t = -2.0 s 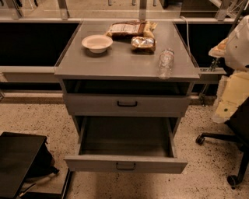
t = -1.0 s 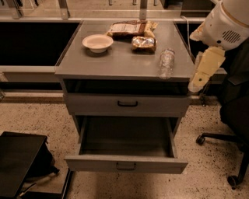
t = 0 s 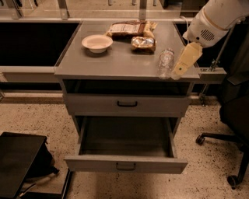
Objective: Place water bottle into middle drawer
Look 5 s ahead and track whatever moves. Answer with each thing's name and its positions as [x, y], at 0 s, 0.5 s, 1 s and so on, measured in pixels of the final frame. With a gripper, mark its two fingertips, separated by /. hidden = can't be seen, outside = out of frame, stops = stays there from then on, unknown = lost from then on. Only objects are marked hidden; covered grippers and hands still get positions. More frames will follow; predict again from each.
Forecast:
clear plastic water bottle: [166, 64] [166, 64] [166, 64] [166, 64] [166, 64] [166, 64] [166, 64] [165, 64] [161, 65] stops
robot gripper with yellow fingers: [174, 78]/[174, 71] [172, 72]/[172, 65] [169, 65]/[171, 59] [163, 62]/[166, 56] [150, 54]/[153, 49] [151, 55]/[154, 50] [147, 58]/[151, 52] [144, 63]/[149, 56] [143, 65]/[149, 56] [146, 65]/[151, 57] [150, 65]/[153, 57]

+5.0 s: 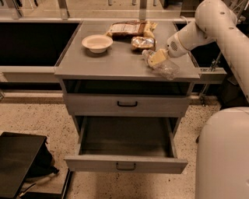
clear plastic water bottle: [161, 65] [162, 65] [167, 67] [171, 82] [164, 112] [161, 117] [154, 124] [144, 128] [140, 129] [140, 127] [140, 122]
robot gripper with yellow fingers: [150, 65]/[153, 57] [152, 65]/[155, 58] [156, 67]/[160, 59] [161, 83]/[164, 74] [154, 114]/[158, 103] [151, 120]/[155, 108] [146, 127]/[150, 115] [135, 131]/[140, 117] [131, 131]/[137, 118] [132, 129]/[136, 116] [135, 125]/[137, 112]

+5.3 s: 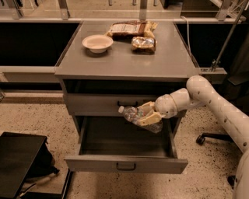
clear plastic water bottle: [141, 119] [146, 124] [151, 129] [153, 132] [153, 134] [153, 141] [151, 148] [148, 149] [145, 140] [145, 136] [142, 134]
robot gripper with yellow fingers: [137, 123]/[137, 109] [140, 127]/[142, 114] [144, 131]/[147, 119] [145, 134]/[149, 122] [145, 136]/[148, 124] [145, 142]/[148, 130] [143, 149]/[147, 137] [140, 151]/[145, 139] [138, 143]/[143, 131] [138, 138]/[144, 127] [135, 138]/[140, 126]

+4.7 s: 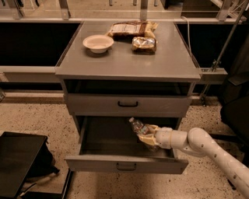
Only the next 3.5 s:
clear plastic water bottle: [144, 134] [141, 135] [137, 137] [137, 138] [138, 143] [138, 143] [138, 143] [138, 146]
robot gripper with yellow fingers: [138, 136]/[144, 125] [134, 139]/[139, 126] [132, 142]/[134, 129] [132, 143]/[134, 130] [133, 148]/[135, 135] [133, 148]/[135, 135] [133, 148]/[135, 135] [133, 151]/[134, 137]

